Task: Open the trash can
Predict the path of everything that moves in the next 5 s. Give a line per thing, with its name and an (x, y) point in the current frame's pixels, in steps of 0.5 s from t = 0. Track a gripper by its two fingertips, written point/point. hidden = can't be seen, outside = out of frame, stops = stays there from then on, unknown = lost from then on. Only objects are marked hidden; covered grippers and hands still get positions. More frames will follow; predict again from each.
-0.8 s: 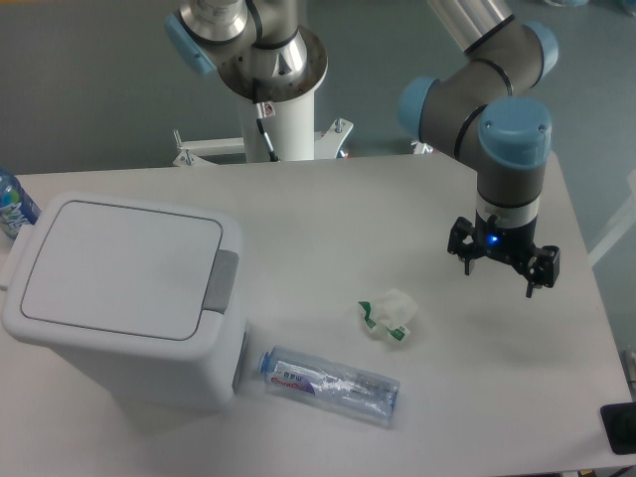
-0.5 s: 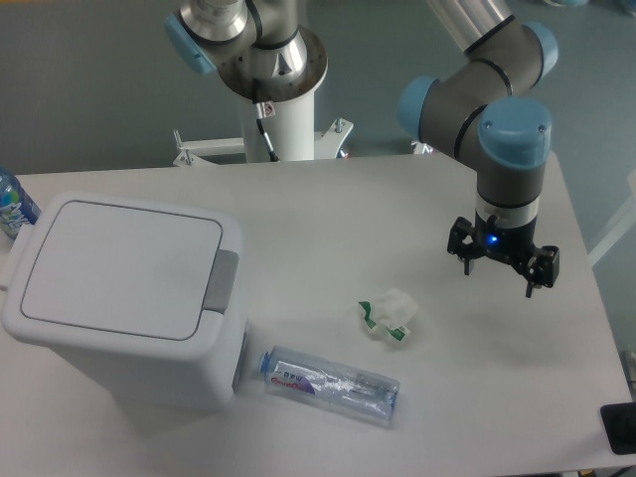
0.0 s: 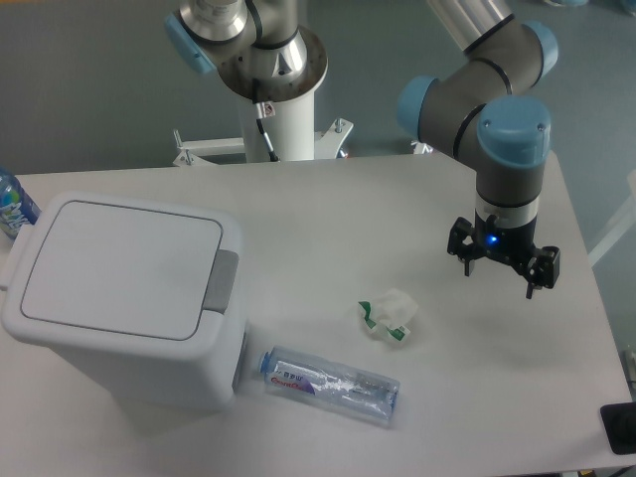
white trash can lid: (121, 269) (121, 269) (121, 269) (121, 269) (121, 269) (121, 269) (121, 269) (121, 269) (81, 246) (34, 219) (32, 219)
gripper: (531, 290)/(474, 270) (524, 292)/(464, 280) (494, 301)/(433, 291) (433, 301)/(364, 295) (347, 306)/(273, 293) (308, 300)/(237, 287) (307, 298)/(235, 285) (303, 301)/(232, 287) (304, 302)/(233, 289) (310, 299)/(237, 286) (422, 288)/(348, 279)

